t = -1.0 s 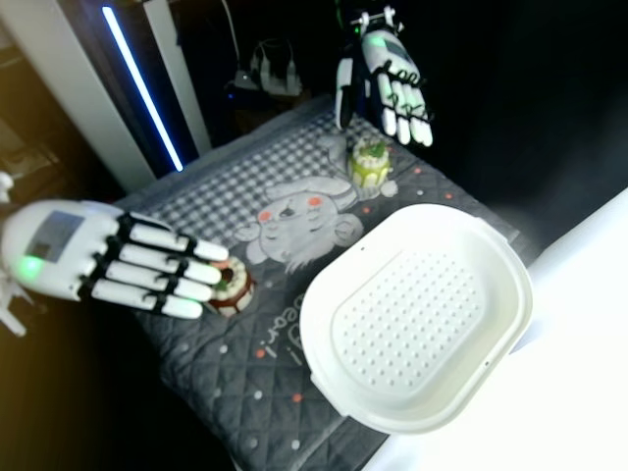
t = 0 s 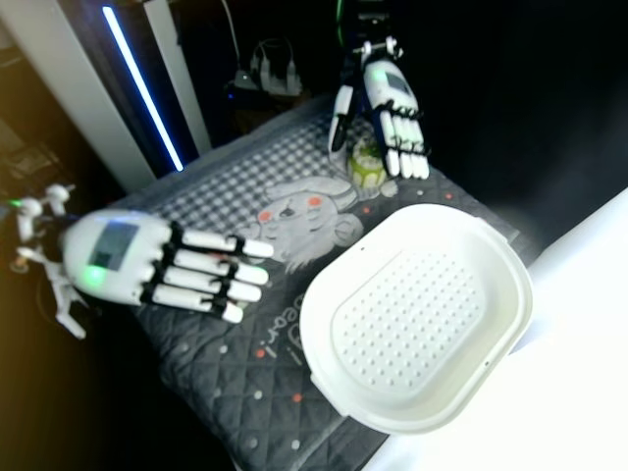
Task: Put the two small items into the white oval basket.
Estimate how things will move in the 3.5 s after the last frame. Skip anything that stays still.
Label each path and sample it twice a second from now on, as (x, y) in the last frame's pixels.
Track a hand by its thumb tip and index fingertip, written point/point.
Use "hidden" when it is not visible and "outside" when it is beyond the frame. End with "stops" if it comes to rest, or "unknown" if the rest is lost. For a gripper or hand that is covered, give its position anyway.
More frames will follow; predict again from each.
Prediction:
green toy cake: (369, 164) (383, 148) (396, 131) (423, 153) (445, 214) (433, 247) stops
left robot hand: (224, 247)/(273, 250) (230, 250)/(275, 253) (237, 252)/(277, 255) (285, 270)/(317, 276) (347, 279)/(391, 300) (337, 235)/(430, 289) (270, 201)/(355, 215) (191, 137)/(281, 128)
right robot hand: (333, 151)/(394, 176) (352, 151)/(397, 165) (370, 151)/(400, 155) (398, 182)/(426, 183) (413, 224)/(476, 242) (390, 216)/(511, 265) (408, 120)/(530, 105) (376, 71)/(483, 37)

